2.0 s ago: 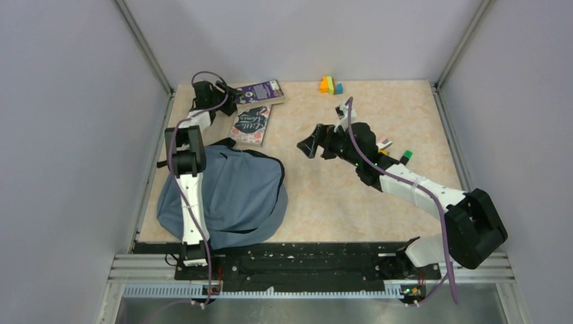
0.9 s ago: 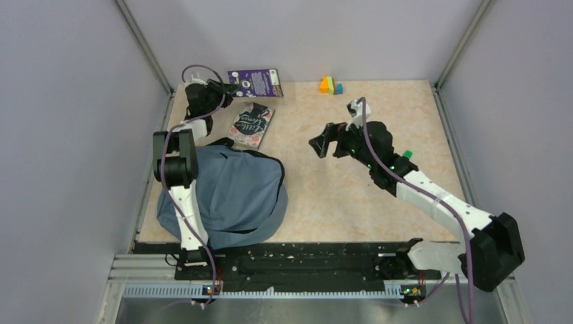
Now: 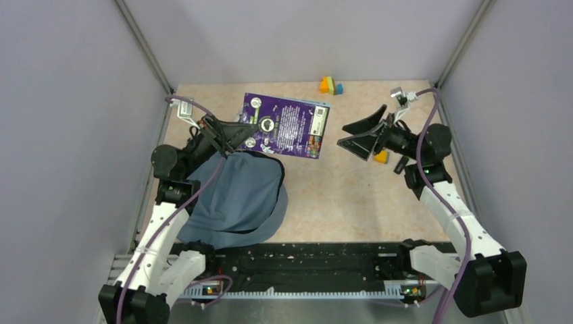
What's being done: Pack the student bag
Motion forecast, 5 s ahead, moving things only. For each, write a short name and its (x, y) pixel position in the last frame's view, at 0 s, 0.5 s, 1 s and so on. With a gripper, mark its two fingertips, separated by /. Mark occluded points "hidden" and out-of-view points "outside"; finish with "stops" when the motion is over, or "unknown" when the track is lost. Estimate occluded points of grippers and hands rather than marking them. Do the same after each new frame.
purple book: (284, 125) (287, 127) (291, 126) (306, 126) (338, 129) (338, 137) (325, 149) (288, 170) (265, 190) hidden hidden
robot's left gripper: (255, 122)/(256, 123) (257, 127)/(257, 127) (258, 129)/(259, 129) (250, 151)/(266, 149) (267, 182)/(289, 184) (261, 171)/(276, 171) (254, 166)/(254, 166) (230, 151)/(230, 151) stops
robot's right gripper: (338, 140)/(342, 127) (321, 150)/(322, 135) (306, 140)/(306, 137) (325, 129)/(326, 129) (347, 139)/(349, 139) (347, 144)/(350, 144) (337, 153)/(339, 153) (297, 174)/(299, 174) (266, 189)/(268, 189) (234, 181)/(235, 181) (241, 183)/(254, 182)

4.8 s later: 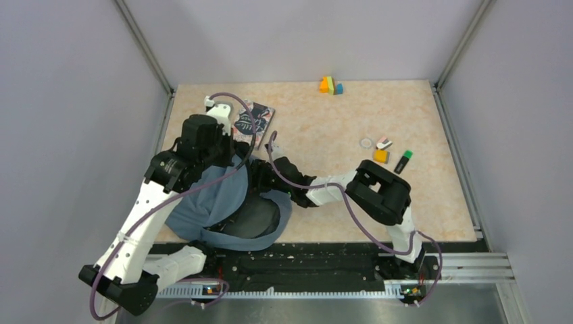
robot's left gripper: (233, 152)/(233, 152) (232, 151)/(232, 151) (230, 151)/(230, 151) (229, 152)/(229, 152) (228, 153)/(228, 153) (225, 156)/(244, 157) (231, 121)/(256, 120) (227, 112)/(246, 105) (231, 119)/(250, 113) (233, 124)/(252, 119) (238, 120)/(255, 114)
robot's right gripper: (235, 183)/(246, 183) (258, 181)/(273, 179) (268, 179)/(285, 169) (266, 195)/(272, 190) (284, 169)/(284, 169) (282, 168)/(292, 166) (302, 142)/(324, 136) (306, 152)/(327, 145) (305, 157)/(325, 150) stops

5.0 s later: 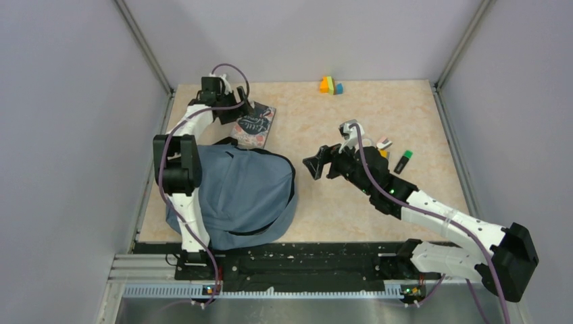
dark floral book: (253, 124) (260, 124) (269, 124) (261, 121) (260, 124) (259, 126) (260, 126) (263, 126) (262, 112) (274, 117) (280, 131)
robot's left gripper: (238, 120)/(255, 113) (244, 120)/(254, 115) (255, 121)/(255, 121) (259, 110)/(259, 110) (260, 115)/(260, 115) (259, 124)/(261, 123) (252, 124)/(257, 123) (259, 128)/(259, 128) (257, 94)/(257, 94) (275, 107)/(275, 107) (283, 126)/(283, 126)
robot's right gripper: (305, 159)/(324, 152) (304, 159)/(324, 153) (304, 160)/(323, 153) (306, 155)/(326, 149) (305, 157)/(323, 154) (305, 157)/(322, 155) (303, 159)/(320, 156) (303, 159)/(320, 156) (301, 153)/(318, 151) (293, 138)/(304, 136) (287, 153)/(295, 153)

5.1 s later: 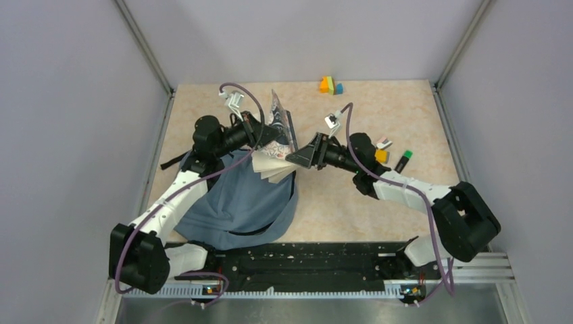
dark floral book: (278, 139) (276, 153) (272, 158) (273, 162) (287, 156) (304, 147) (313, 158) (312, 160) (322, 149) (339, 137) (347, 133)
blue-grey backpack: (235, 196) (234, 195) (234, 195) (234, 195) (247, 193) (263, 191) (268, 190) stops
robot's left gripper: (283, 130)/(283, 130) (279, 148)/(279, 148) (266, 159)/(266, 159) (265, 169)/(266, 168) (243, 174)/(262, 173) (261, 178)/(282, 183) (276, 167)/(296, 167) (286, 170)/(304, 169) (292, 174)/(311, 177) (298, 169)/(319, 172) (306, 174)/(327, 175)
robot's right gripper: (287, 157)/(293, 157) (288, 168)/(292, 168) (281, 171)/(291, 170) (276, 170)/(280, 169) (296, 152)/(299, 151) (315, 147)/(319, 146) (317, 167)/(325, 167) (322, 165)/(325, 165) (337, 133)/(340, 132) (353, 136)/(357, 136) (357, 140)/(361, 140)

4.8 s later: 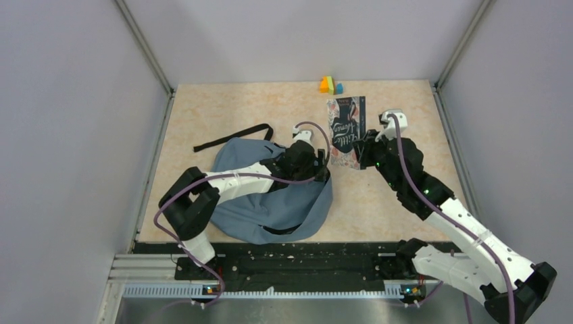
dark floral book: (346, 132) (348, 134) (348, 137) (350, 140) (352, 143) (357, 144) (363, 145) (364, 146) (364, 146) (353, 150) (326, 158)
robot's left gripper: (305, 172)/(326, 173) (308, 175)/(324, 175) (314, 177)/(323, 177) (298, 156)/(298, 156) (282, 164)/(293, 164) (312, 166)/(330, 166) (314, 169)/(326, 168) (315, 173)/(325, 173) (318, 181)/(327, 181) (312, 165)/(312, 165) (278, 159)/(278, 159)
robot's right gripper: (356, 140)/(360, 140) (357, 142)/(361, 142) (357, 144)/(361, 144) (358, 146)/(362, 146) (356, 151)/(360, 151) (369, 150)/(374, 150) (370, 152)/(375, 152) (370, 152)/(375, 152) (370, 152)/(374, 152) (369, 155)/(373, 155) (344, 162)/(348, 161)

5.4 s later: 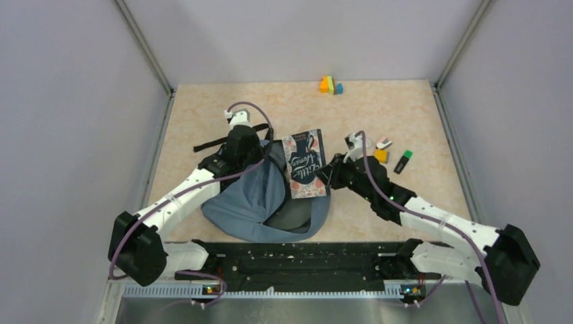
dark floral book: (305, 164) (287, 164) (284, 163) (300, 162) (283, 176) (272, 184) (261, 184) (256, 182) (254, 182) (257, 184) hidden
robot's left gripper: (261, 149)/(261, 149) (250, 155)/(270, 152) (262, 168)/(262, 168) (251, 149)/(252, 149) (251, 150)/(251, 150) (247, 145)/(247, 145) (247, 141)/(248, 141) (248, 144)/(249, 144) (260, 147)/(260, 148) (271, 153)/(288, 165) (268, 153)/(288, 167)
robot's right gripper: (316, 170)/(319, 170) (293, 170)/(296, 169) (291, 169)/(294, 168) (310, 169)/(312, 169) (293, 184)/(295, 183) (274, 192)/(276, 192) (266, 190)/(268, 189) (272, 182)/(275, 182) (259, 175)/(269, 175) (308, 166)/(325, 166) (323, 167)/(338, 161)

